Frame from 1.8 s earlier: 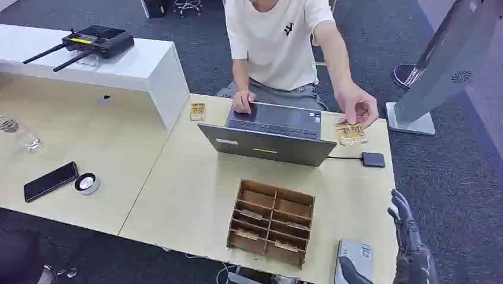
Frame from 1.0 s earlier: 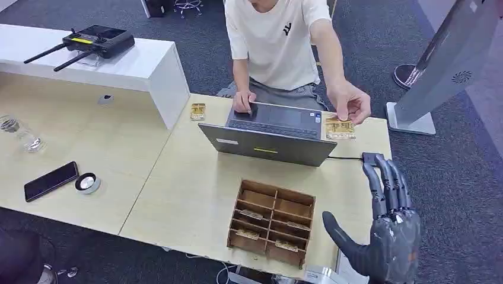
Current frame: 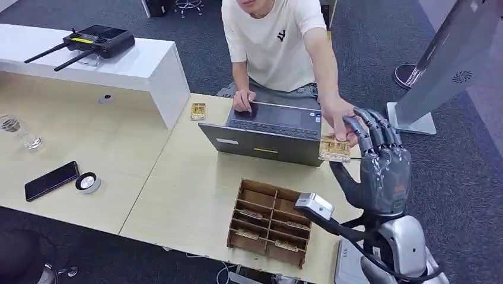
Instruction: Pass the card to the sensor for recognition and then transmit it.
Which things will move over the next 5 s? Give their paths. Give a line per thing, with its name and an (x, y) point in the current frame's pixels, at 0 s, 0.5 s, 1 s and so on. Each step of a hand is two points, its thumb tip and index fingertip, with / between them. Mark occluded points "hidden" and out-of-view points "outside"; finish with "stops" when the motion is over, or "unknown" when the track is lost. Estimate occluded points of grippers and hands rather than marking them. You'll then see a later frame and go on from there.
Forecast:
gold printed card: (335, 149) (340, 147) (344, 146) (353, 155) (365, 181) (361, 218) (347, 244) (342, 255) (343, 257) (345, 259) (348, 260)
robot hand: (334, 161)/(347, 118) (338, 152)/(342, 131) (342, 147)/(340, 139) (355, 156)/(351, 145) (373, 183)/(369, 170) (372, 217)/(371, 206) (354, 241)/(353, 228) (346, 249)/(345, 238) (346, 252)/(344, 241) (348, 253)/(345, 242) (351, 253)/(349, 242)
human hand on the left: (252, 100)/(250, 111) (252, 100)/(250, 111) (253, 100)/(250, 110) (262, 69)/(263, 76) (278, 19)/(286, 20) (281, 12)/(290, 10) (276, 18)/(285, 16) (248, 70)/(248, 72) (234, 107)/(228, 110) stops
human hand on the right: (341, 139)/(350, 144) (344, 138)/(354, 144) (347, 138)/(356, 144) (345, 143)/(354, 146) (341, 152)/(350, 151) stops

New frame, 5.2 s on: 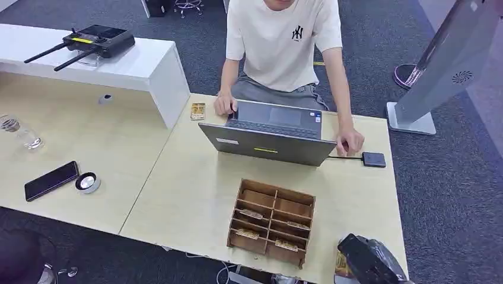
gold printed card: (349, 260) (354, 257) (354, 257) (354, 257) (354, 257) (355, 257) (357, 246) (358, 236) (343, 225) (299, 166) (285, 119)
robot hand: (353, 253)/(351, 242) (358, 251)/(356, 239) (358, 251)/(356, 239) (358, 251)/(356, 239) (359, 251)/(356, 239) (360, 251)/(358, 239) (366, 242)/(362, 230) (372, 231)/(369, 220) (355, 220)/(347, 213) (314, 159)/(307, 149) (296, 115)/(295, 99)
human hand on the right: (341, 152)/(351, 151) (341, 152)/(351, 151) (341, 152)/(351, 151) (341, 152)/(351, 151) (341, 152)/(351, 151) (341, 152)/(351, 151) (341, 152)/(350, 151) (341, 153)/(350, 151) (318, 123)/(329, 131) (288, 93)/(297, 127) (281, 109)/(278, 129)

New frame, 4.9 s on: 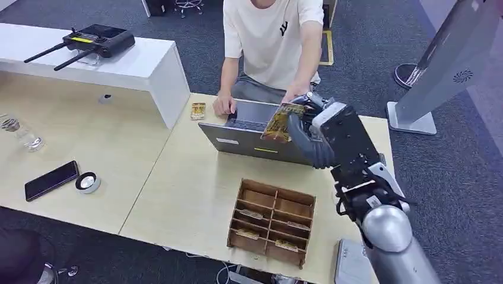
gold printed card: (283, 122) (293, 106) (295, 106) (319, 114) (345, 128) (347, 134) stops
robot hand: (294, 117)/(293, 102) (303, 107)/(303, 89) (306, 133)/(318, 99) (309, 154)/(338, 104) (325, 169)/(365, 112) (350, 190)/(391, 129) (348, 222)/(391, 156) (324, 239)/(357, 182) (311, 240)/(309, 234) (300, 238)/(299, 230) (289, 236)/(288, 227)
human hand on the right: (281, 110)/(281, 129) (279, 104)/(266, 129) (295, 103)/(292, 117) (322, 107)/(328, 116) (340, 125)/(349, 131) (343, 139)/(350, 140) (341, 143)/(348, 143) stops

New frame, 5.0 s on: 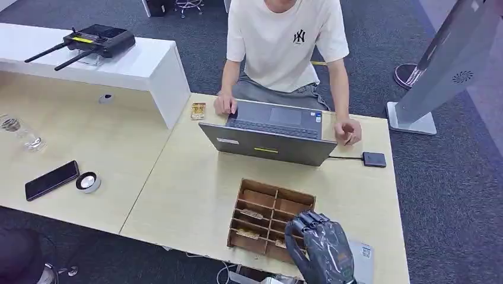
robot hand: (289, 236)/(288, 227) (289, 235)/(288, 226) (293, 232)/(292, 220) (296, 231)/(295, 212) (296, 229)/(295, 206) (295, 229)/(293, 209) (294, 230)/(292, 208) (295, 232)/(292, 211) (298, 233)/(296, 218) (299, 232)/(298, 222) (301, 230)/(300, 222)

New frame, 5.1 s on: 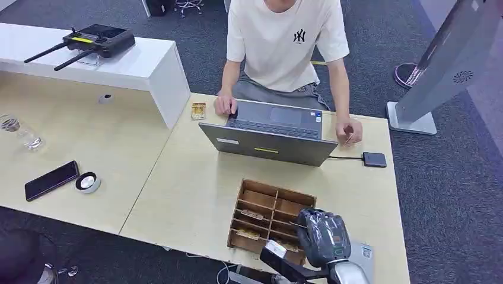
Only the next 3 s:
gold printed card: (300, 226) (304, 219) (302, 213) (315, 202) (321, 187) (317, 145) (311, 118)
robot hand: (301, 230)/(300, 222) (303, 223)/(303, 215) (303, 218)/(303, 210) (315, 209)/(315, 200) (320, 197)/(321, 187) (317, 156)/(317, 145) (313, 128)/(310, 115)
human hand on the right: (343, 140)/(350, 142) (342, 139)/(349, 141) (346, 137)/(354, 140) (350, 137)/(361, 143) (346, 144)/(357, 150) (333, 126)/(342, 135) (317, 104)/(322, 121)

